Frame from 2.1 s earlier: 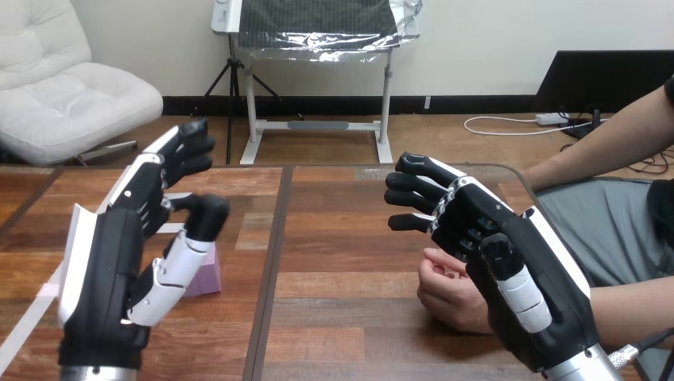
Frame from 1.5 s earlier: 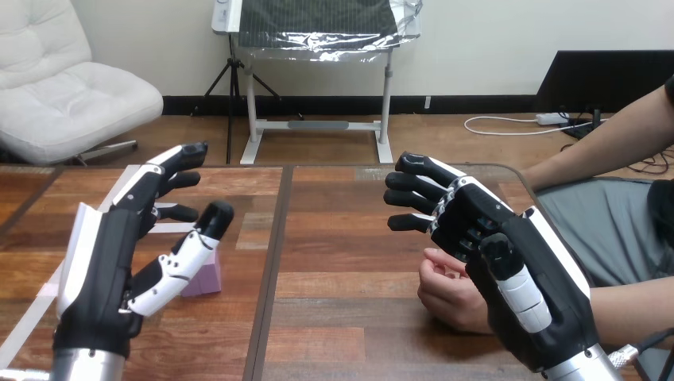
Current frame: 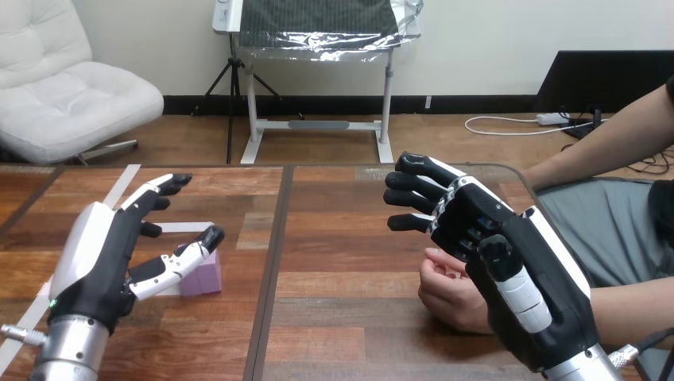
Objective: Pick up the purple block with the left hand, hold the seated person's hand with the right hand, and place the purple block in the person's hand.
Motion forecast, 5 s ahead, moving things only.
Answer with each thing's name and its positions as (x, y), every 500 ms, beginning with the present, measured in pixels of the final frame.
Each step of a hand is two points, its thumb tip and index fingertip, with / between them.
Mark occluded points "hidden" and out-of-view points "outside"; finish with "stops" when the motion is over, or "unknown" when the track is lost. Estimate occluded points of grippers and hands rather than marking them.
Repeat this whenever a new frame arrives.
left robot hand: (219, 229)/(190, 177) (222, 239)/(193, 188) (225, 248)/(196, 198) (227, 254)/(200, 206) (230, 259)/(204, 212) (231, 264)/(205, 215) (234, 269)/(209, 219) (236, 272)/(212, 220) (238, 275)/(215, 222) (236, 282)/(215, 225) (232, 286)/(211, 232)

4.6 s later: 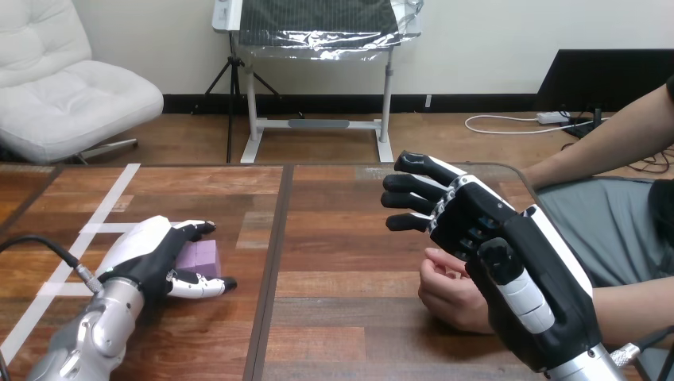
purple block: (198, 268) (198, 268) (198, 268) (201, 270) (204, 271) (209, 268) (214, 264) (220, 258) (229, 252) (233, 247) (237, 241)
left robot hand: (236, 283)/(215, 226) (231, 287)/(210, 234) (228, 287)/(212, 237) (226, 289)/(210, 241) (225, 291)/(207, 244) (228, 289)/(210, 241) (233, 285)/(214, 236) (240, 281)/(220, 231) (251, 276)/(230, 224) (257, 273)/(234, 220) (265, 266)/(238, 213)
right robot hand: (490, 242)/(396, 160) (494, 242)/(396, 156) (496, 241)/(396, 154) (497, 241)/(397, 153) (498, 240)/(398, 153) (495, 241)/(398, 155) (490, 241)/(397, 157) (485, 241)/(398, 160) (474, 241)/(403, 167) (463, 249)/(414, 178) (459, 264)/(434, 188)

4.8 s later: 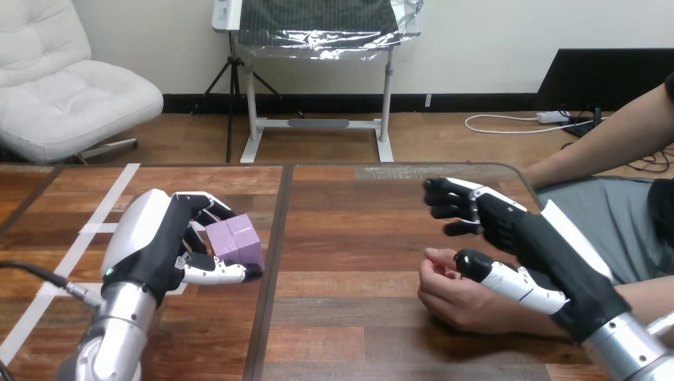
purple block: (236, 245) (238, 233) (235, 210) (232, 192) (236, 196) (236, 202) (235, 201) stops
left robot hand: (261, 270)/(236, 218) (268, 258)/(239, 203) (269, 238)/(233, 176) (267, 221)/(228, 155) (271, 226)/(232, 160) (270, 231)/(233, 166) (269, 230)/(232, 165) (269, 229)/(232, 163) stops
right robot hand: (458, 257)/(424, 184) (462, 272)/(446, 192) (474, 279)/(466, 193) (490, 286)/(485, 194) (503, 306)/(496, 209) (517, 329)/(504, 231) (529, 345)/(505, 245) (535, 357)/(505, 254) (543, 367)/(502, 267) (545, 372)/(501, 275) (545, 372)/(504, 278)
person's hand: (425, 252)/(428, 265) (424, 252)/(427, 265) (424, 254)/(426, 266) (421, 257)/(424, 270) (417, 261)/(421, 273) stops

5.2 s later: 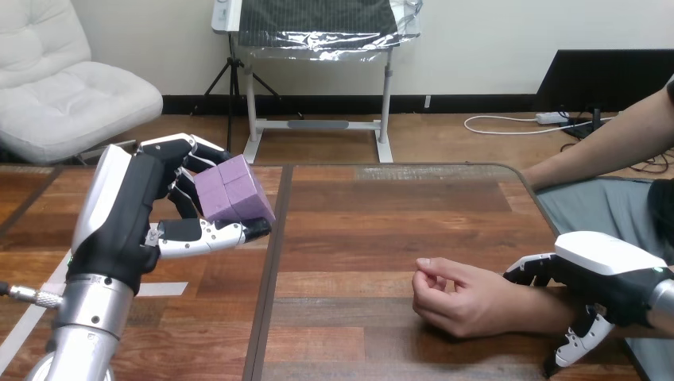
right robot hand: (546, 372)/(504, 279) (547, 364)/(508, 279) (548, 356)/(511, 280) (548, 355)/(516, 283) (547, 355)/(521, 284) (546, 355)/(526, 284) (543, 355)/(524, 284) (536, 344)/(520, 275) (528, 334)/(515, 266) (520, 321)/(508, 254) (511, 310)/(500, 242)
person's hand: (417, 262)/(420, 275) (418, 262)/(421, 274) (419, 261)/(422, 274) (420, 260)/(423, 273) (420, 260)/(423, 273) (420, 260)/(423, 273) (419, 259)/(421, 272) (420, 246)/(397, 274) (421, 232)/(373, 276) (417, 216)/(353, 273) (407, 201)/(340, 266)

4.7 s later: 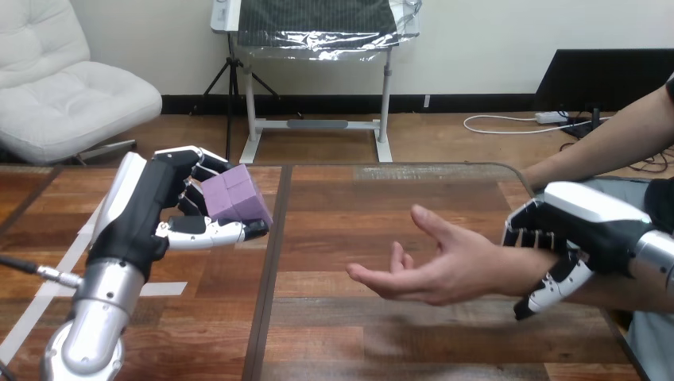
purple block: (237, 199) (247, 195) (261, 191) (279, 189) (305, 187) (332, 191) (345, 191) (353, 191) (356, 193) (359, 193) (362, 193)
left robot hand: (268, 226)/(233, 167) (276, 222)/(246, 166) (289, 218)/(260, 163) (308, 214)/(278, 160) (331, 214)/(304, 159) (356, 220)/(332, 163) (363, 219)/(346, 163) (368, 219)/(355, 164) (373, 220)/(359, 165) (377, 221)/(362, 165) (380, 221)/(365, 165)
right robot hand: (516, 315)/(504, 247) (508, 307)/(497, 239) (500, 302)/(488, 233) (489, 298)/(476, 228) (478, 293)/(465, 222) (470, 288)/(458, 217) (468, 286)/(455, 215) (469, 286)/(455, 216) (471, 288)/(458, 218) stops
person's hand: (413, 207)/(348, 268) (402, 196)/(335, 265) (390, 186)/(324, 262) (377, 179)/(312, 260) (367, 167)/(299, 250) (362, 155)/(292, 233) (358, 156)/(311, 231) (361, 157)/(323, 230) (368, 157)/(326, 232) (373, 156)/(329, 233) (378, 156)/(331, 234)

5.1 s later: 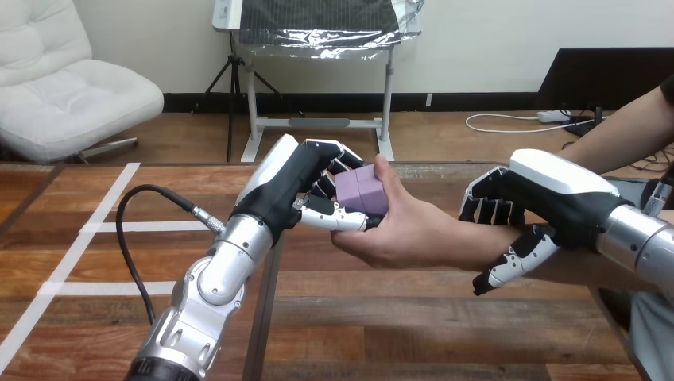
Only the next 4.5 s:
left robot hand: (381, 221)/(365, 165) (384, 206)/(360, 163) (385, 192)/(355, 161) (377, 177)/(356, 158) (370, 162)/(357, 156) (367, 156)/(357, 154) (368, 156)/(356, 154) (361, 162)/(342, 142) (344, 167)/(307, 124) (317, 160)/(277, 111)
right robot hand: (475, 289)/(462, 221) (476, 288)/(463, 219) (477, 288)/(463, 218) (478, 289)/(464, 219) (478, 290)/(464, 220) (478, 291)/(464, 220) (478, 291)/(464, 220) (462, 285)/(449, 209) (445, 256)/(438, 165) (461, 223)/(447, 140)
person's hand: (379, 156)/(332, 234) (380, 154)/(332, 211) (380, 153)/(332, 193) (381, 153)/(334, 195) (382, 153)/(335, 197) (382, 154)/(336, 198) stops

